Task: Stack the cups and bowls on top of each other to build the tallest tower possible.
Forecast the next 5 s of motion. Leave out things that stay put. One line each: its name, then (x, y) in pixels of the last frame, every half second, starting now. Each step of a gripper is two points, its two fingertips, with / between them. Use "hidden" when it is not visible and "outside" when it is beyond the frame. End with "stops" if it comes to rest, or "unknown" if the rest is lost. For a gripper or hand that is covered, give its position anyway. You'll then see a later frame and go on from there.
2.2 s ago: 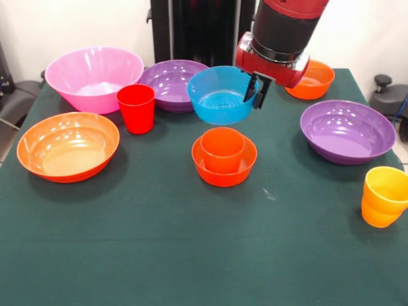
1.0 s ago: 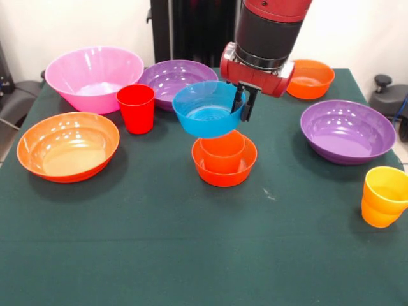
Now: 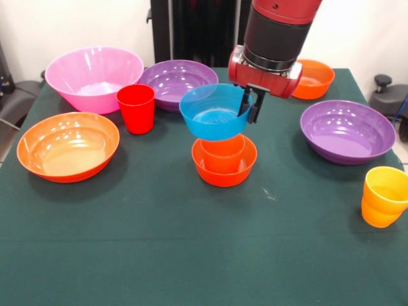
blue bowl: (216, 112) (219, 113) (220, 117) (218, 119) (218, 120) (221, 123) (228, 129) (231, 132) stops
gripper: (248, 122)/(248, 122) (250, 122)/(250, 122) (252, 125)/(252, 125) (251, 129)/(251, 129) (250, 129)/(250, 129) (253, 130)/(253, 130) (261, 136)/(261, 136) (265, 138)/(265, 138) stops

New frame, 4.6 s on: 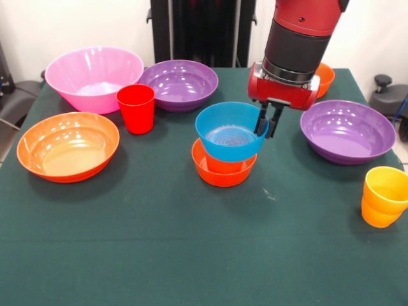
gripper: (265, 137)/(265, 137) (265, 137)/(265, 137) (265, 137)/(265, 137) (265, 137)/(265, 137) (265, 137)/(265, 137) (265, 137)/(265, 137) (265, 137)/(265, 137) (275, 137)/(252, 131) (274, 135)/(251, 130) (267, 131)/(244, 125) (261, 117)/(237, 111)

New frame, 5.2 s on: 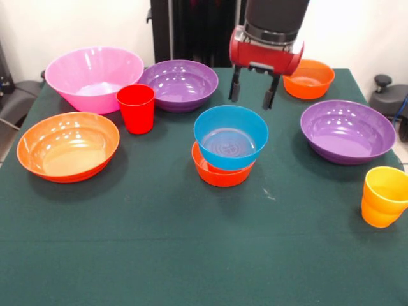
gripper: (264, 109)/(239, 103) (278, 96)/(253, 90) (294, 93)/(267, 88) (304, 83)/(277, 79) (370, 59)/(342, 56) (397, 72)/(371, 70) (373, 112)/(349, 109) (346, 133)/(324, 128) (342, 138)/(320, 133) (346, 140)/(324, 134) (337, 138)/(316, 132)

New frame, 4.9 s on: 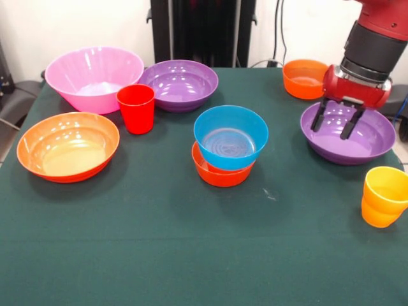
purple shallow bowl: (347, 132) (347, 132) (347, 132) (347, 132) (347, 132) (347, 132) (346, 132) (348, 131) (358, 129) (369, 98) (370, 66)
gripper: (341, 139)/(320, 133) (330, 139)/(310, 132) (330, 138)/(309, 133) (322, 134)/(302, 129) (313, 131)/(294, 126) (311, 132)/(291, 128) (312, 135)/(292, 131) (307, 131)/(298, 129) (315, 127)/(312, 127) (340, 91)/(340, 91) (330, 55)/(330, 55)

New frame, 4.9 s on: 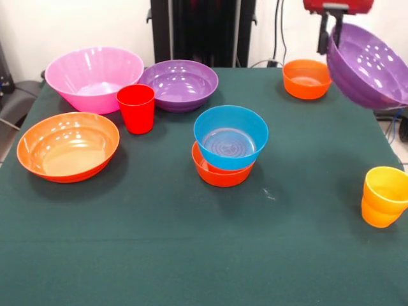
blue bowl: (231, 138) (231, 138) (231, 138) (231, 138) (231, 138) (255, 144) (266, 148) (264, 147) (256, 143) (254, 141) (254, 139)
purple shallow bowl: (372, 67) (345, 61) (298, 66) (261, 82) (251, 101) (254, 105) (258, 107) (256, 107) (250, 109) stops
gripper: (330, 54)/(330, 54) (294, 45)/(294, 45) (251, 46)/(251, 46) (214, 64)/(214, 64) (206, 85)/(206, 85) (211, 90)/(211, 90) (216, 93)/(216, 93) (213, 95)/(213, 95) (206, 96)/(206, 96) stops

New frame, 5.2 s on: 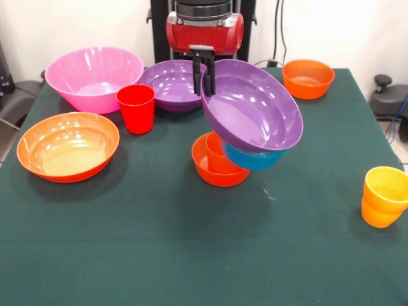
blue bowl: (255, 138) (249, 136) (246, 135) (240, 133) (237, 132) (235, 131) (240, 126) (244, 126) (248, 127) stops
purple shallow bowl: (252, 106) (245, 105) (240, 105) (235, 103) (231, 101) (228, 99) (233, 94) (237, 91) (238, 89) stops
gripper: (207, 94)/(207, 94) (202, 93)/(202, 93) (197, 94)/(197, 94) (193, 91)/(193, 91) (190, 89)/(190, 89) (186, 88)/(186, 88) (190, 85)/(190, 85) (194, 82)/(194, 82) stops

